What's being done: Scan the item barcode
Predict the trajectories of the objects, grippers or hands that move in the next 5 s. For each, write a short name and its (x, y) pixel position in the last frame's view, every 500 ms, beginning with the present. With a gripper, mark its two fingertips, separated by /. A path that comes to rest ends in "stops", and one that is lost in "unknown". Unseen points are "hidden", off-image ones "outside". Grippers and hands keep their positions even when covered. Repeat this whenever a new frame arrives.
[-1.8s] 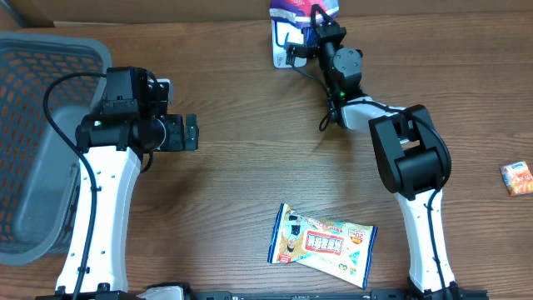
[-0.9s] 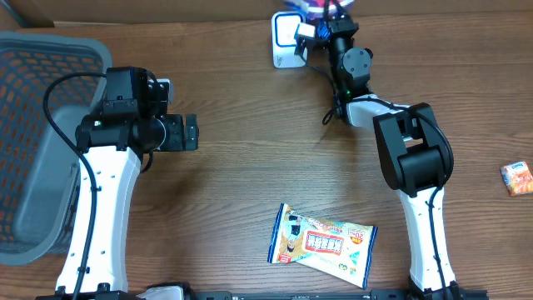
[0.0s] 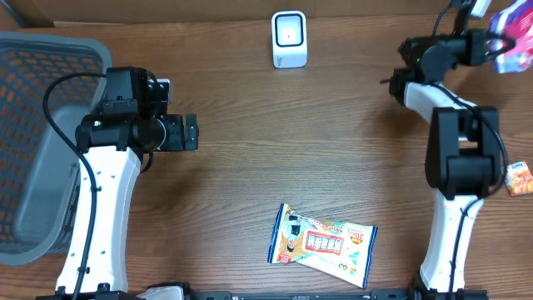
purple and pink pouch: (516, 37) hidden hidden hidden hidden hidden (531, 157) stops
cream snack bag with blue edges: (322, 245) (322, 245) (322, 245) (322, 245) (322, 245) (322, 245) (322, 245) (322, 245) (323, 247) (289, 228) (249, 187)
small orange packet: (517, 178) hidden hidden hidden hidden hidden hidden (490, 182) stops
robot's right gripper: (515, 40)/(516, 40) outside outside (514, 51)/outside (442, 69)/(495, 74) (366, 179)/(397, 195) (319, 205)/(347, 197) (306, 254)/(338, 229) (304, 244)/(335, 219) (298, 237)/(298, 237) (265, 164)/(266, 164)

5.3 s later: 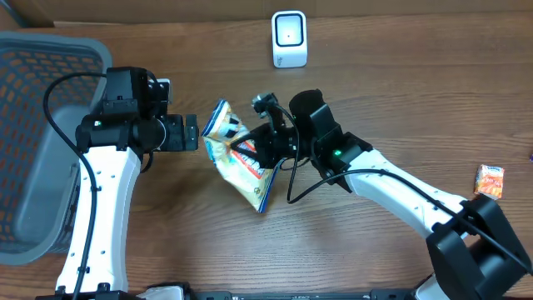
cream snack bag with blue edges: (241, 156) (237, 181) (242, 196) (239, 196) (229, 199) (228, 194) (268, 162) (333, 123) (336, 133) (323, 156) (309, 178)
robot's right gripper: (233, 145)/(233, 145) (230, 171)/(230, 171) (262, 156)/(265, 148) (289, 151)/(302, 163) (256, 174)/(280, 182) (245, 209)/(249, 210) (280, 190)/(280, 190) (369, 142)/(369, 142) (342, 169)/(342, 169) (279, 237)/(292, 210) (290, 202)/(291, 201)

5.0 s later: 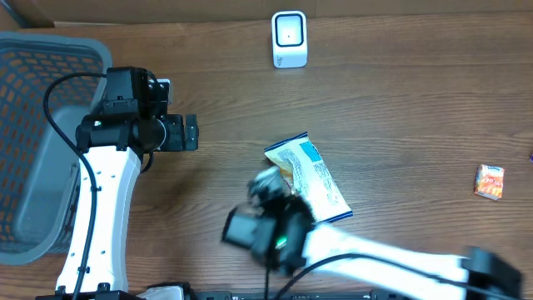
cream snack bag with blue edges: (309, 178) (305, 183) (300, 189) (298, 198) (298, 199) (298, 199) (297, 199) (295, 197) (298, 195) (309, 188) (311, 185)
robot's right gripper: (290, 202)/(291, 201) (315, 168)/(315, 168) (310, 205)/(310, 205) (291, 189)/(291, 189) (303, 209)/(303, 209) (300, 227)/(300, 227) (295, 235)/(295, 235) (252, 191)/(258, 190) (256, 191)/(259, 190) (275, 125)/(308, 121) (316, 142)/(358, 154)

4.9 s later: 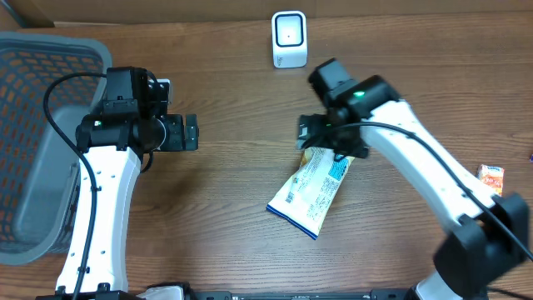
cream snack bag with blue edges: (311, 185) (311, 184) (311, 182) (305, 182) (290, 182) (283, 184) (282, 184) (282, 184) (282, 184) (273, 193) (283, 177)
robot's right gripper: (305, 145)/(347, 150) (321, 176)/(355, 196) (317, 166)/(338, 183) (316, 175)/(334, 191) (299, 170)/(313, 181) (309, 180)/(309, 180) (303, 184)/(336, 179) (284, 167)/(313, 156) (278, 181)/(304, 169) (279, 175)/(284, 173) (294, 161)/(294, 161)

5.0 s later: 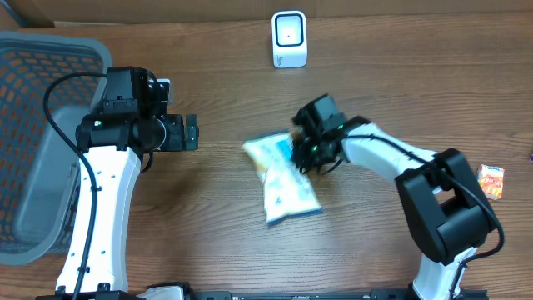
cream snack bag with blue edges: (283, 177) (323, 152) (321, 159) (321, 159) (305, 166) (305, 172) (317, 170) (330, 165) (344, 160) (345, 156) (343, 151)
robot's right gripper: (294, 161)/(294, 161) (342, 139)/(344, 139) (322, 137)/(358, 144) (347, 149)/(373, 159) (304, 143)/(318, 147) (311, 157)/(311, 157) (376, 131)/(376, 132) (367, 150)/(386, 161) (351, 141)/(385, 158) (343, 144)/(372, 155) (356, 151)/(357, 152)

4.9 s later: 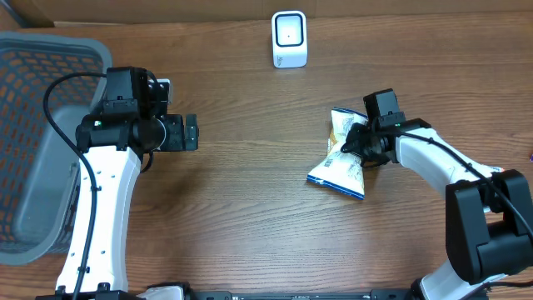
cream snack bag with blue edges: (343, 153) (343, 140) (343, 123) (347, 107) (327, 49) (302, 7) (287, 3) (281, 3) (281, 5) (279, 10) (285, 7)
robot's right gripper: (354, 148)/(355, 149) (358, 122)/(359, 122) (345, 111)/(346, 111) (352, 98)/(353, 98) (332, 38)/(334, 37) (309, 15)/(310, 15) outside (274, 1)/outside (273, 3)/(273, 2) (272, 9)/(273, 8) (277, 6)/(277, 5)

